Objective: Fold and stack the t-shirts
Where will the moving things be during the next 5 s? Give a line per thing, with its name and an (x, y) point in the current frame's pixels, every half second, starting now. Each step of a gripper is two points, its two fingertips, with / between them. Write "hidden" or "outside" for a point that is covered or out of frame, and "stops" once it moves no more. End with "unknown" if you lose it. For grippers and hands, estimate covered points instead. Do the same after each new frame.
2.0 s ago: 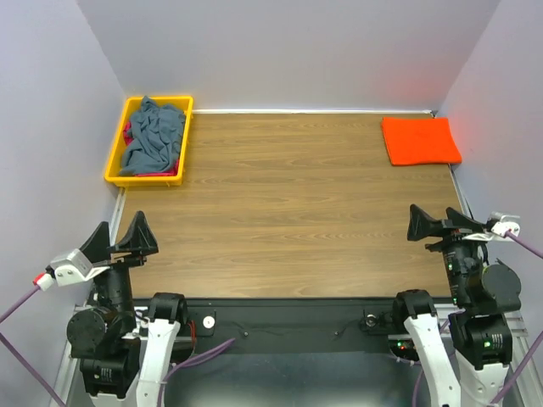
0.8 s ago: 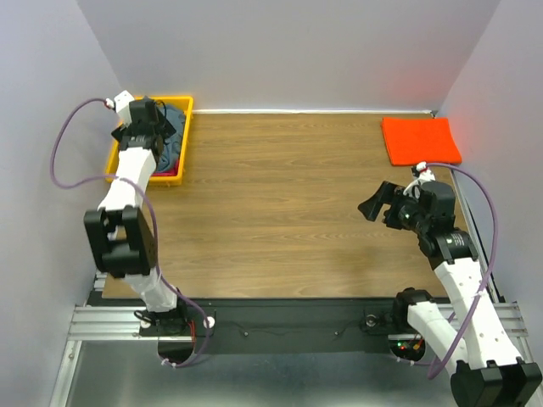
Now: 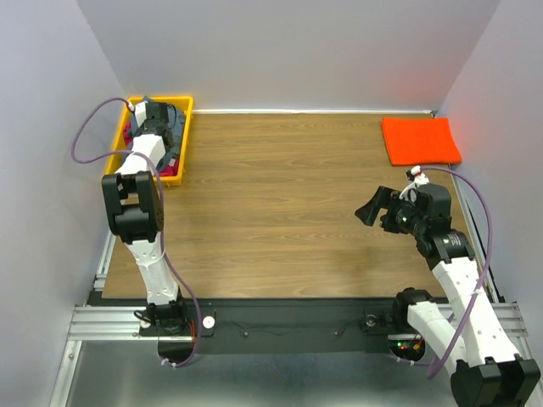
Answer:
blue-grey t-shirt: (157, 134) (188, 103) (289, 164) (298, 201) (300, 211) (300, 211) (300, 211) (302, 204) (301, 190) (287, 192) (278, 198)
left gripper: (158, 134)/(166, 136) (197, 95)/(204, 97) (277, 132)/(282, 136) (257, 170)/(264, 182) (254, 189)/(265, 221) (255, 184)/(269, 216) (247, 184)/(259, 212) (247, 190)/(252, 196) (244, 145)/(254, 160) (221, 140)/(240, 170) (213, 199)/(234, 221)
right gripper: (356, 213)/(381, 187) (358, 208)/(389, 184) (368, 201)/(401, 184) (364, 204)/(393, 182) (353, 215)/(371, 182) (349, 202)/(368, 170) (346, 197)/(367, 170) (353, 185)/(357, 181) (324, 179)/(328, 175) (265, 221)/(271, 202) (266, 240)/(275, 205)

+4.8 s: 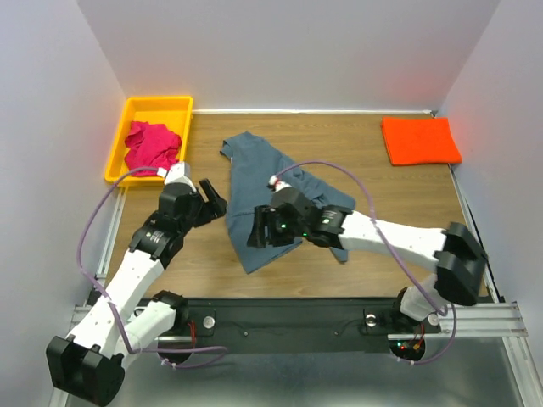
blue-grey t-shirt: (278, 198) (278, 198) (278, 198) (278, 198) (279, 195) (279, 189) (272, 190) (268, 192) stops
left gripper: (204, 180)/(227, 209) (227, 229)/(246, 238) (241, 257)/(255, 255) (241, 257)/(250, 256) (235, 243)/(241, 243) (215, 214)/(219, 216) (190, 195)/(194, 198) (179, 189)/(182, 192) stops
right gripper: (249, 245)/(257, 209) (291, 232)/(303, 199) (321, 227)/(333, 195) (332, 232)/(342, 203) (338, 240)/(345, 210) (339, 249)/(343, 220) (337, 252)/(342, 221) (339, 247)/(343, 215) (339, 250)/(342, 218) (342, 256)/(344, 224) (339, 256)/(341, 242)

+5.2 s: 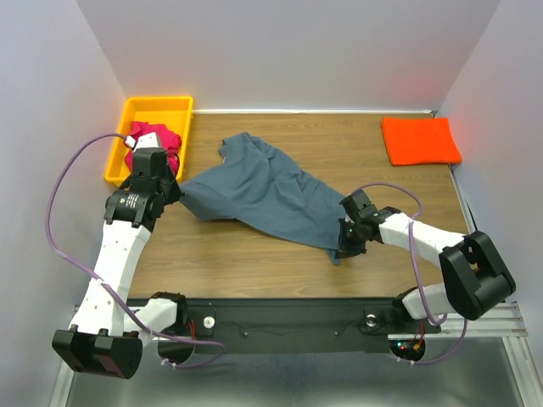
blue-grey t-shirt: (266, 192) (263, 187) (280, 148) (278, 183) (277, 217) (286, 228) (289, 216) (291, 209) (294, 203) stops
left gripper: (179, 192)/(182, 195) (177, 179)/(181, 182) (149, 103)/(154, 112) (150, 102)/(155, 110) (151, 100)/(156, 109) (200, 126)/(204, 129) (209, 123)/(212, 126) (210, 116)/(214, 120) (216, 114)/(220, 117) (208, 76)/(224, 106) (215, 140)/(226, 172)
right gripper: (337, 256)/(339, 250) (350, 214)/(352, 209) (388, 151)/(389, 144) (391, 137)/(392, 130) (395, 123)/(395, 116) (370, 150)/(369, 145) (364, 152)/(363, 147) (362, 137)/(361, 132) (357, 134)/(356, 129) (363, 138)/(363, 109) (385, 189)/(394, 160)

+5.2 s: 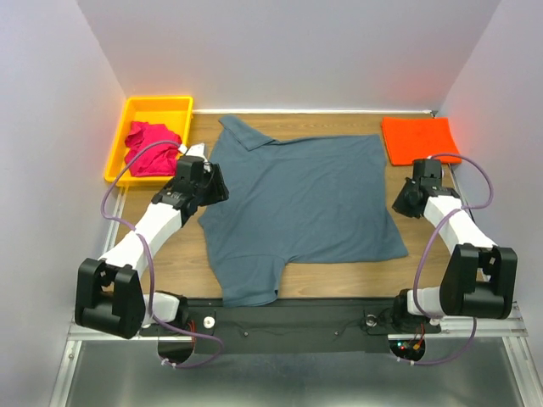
left gripper: (217, 165)/(227, 198) (216, 168)/(226, 200) (215, 171)/(224, 203) (221, 175)/(229, 207) (229, 185)/(235, 210) (227, 181)/(231, 198) (224, 167)/(230, 187) (225, 163)/(232, 188) (233, 198)/(239, 225) (230, 208)/(237, 236) (235, 178)/(242, 207)
right gripper: (394, 209)/(406, 181) (399, 218)/(408, 197) (404, 228)/(410, 214) (399, 220)/(412, 199) (383, 219)/(398, 189) (374, 223)/(385, 191) (362, 217)/(371, 184) (346, 214)/(352, 181) (325, 230)/(328, 196) (329, 239)/(331, 203) (330, 218)/(330, 183)

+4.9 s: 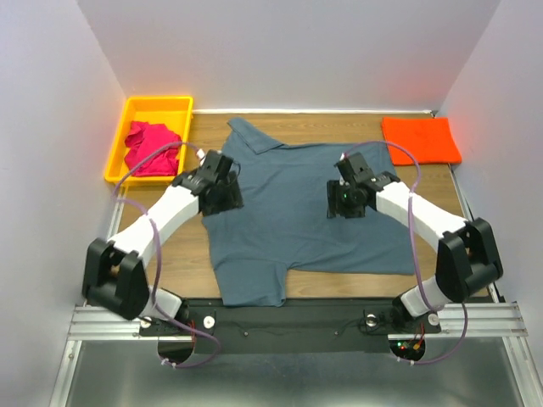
left gripper: (235, 176)/(243, 206) (236, 185)/(241, 213) (236, 196)/(238, 224) (235, 172)/(241, 195) (235, 148)/(243, 165) (235, 135)/(245, 150) (236, 137)/(246, 151) (237, 137)/(247, 150) (238, 134)/(249, 147) (240, 130)/(251, 143) (242, 127)/(253, 139)
right gripper: (328, 217)/(329, 181) (334, 223)/(335, 187) (341, 231)/(340, 195) (338, 227)/(340, 191) (334, 224)/(339, 187) stops

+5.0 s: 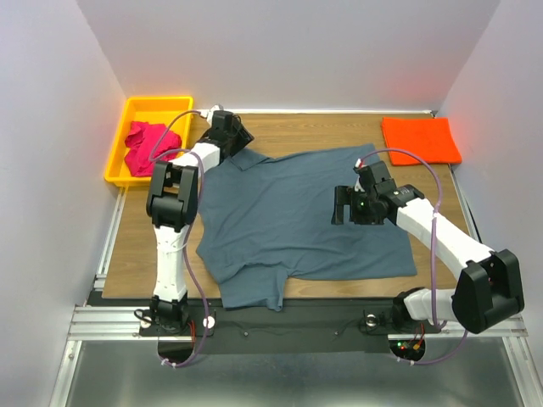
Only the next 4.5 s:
blue-grey t-shirt: (295, 219) (295, 219) (296, 222) (297, 227) stops
left gripper: (242, 126)/(253, 139) (235, 154)/(244, 172) (228, 188)/(234, 210) (225, 205)/(232, 230) (224, 174)/(234, 201) (227, 117)/(237, 142) (228, 117)/(237, 141) (228, 116)/(237, 140) (229, 118)/(237, 139) (229, 131)/(234, 141)
right gripper: (333, 224)/(337, 187) (328, 204)/(329, 170) (346, 209)/(349, 177) (352, 222)/(358, 189) (355, 208)/(364, 174) (362, 180)/(370, 149) (368, 179)/(377, 150) (375, 178)/(384, 152) (380, 177)/(389, 153) (380, 177)/(389, 153)

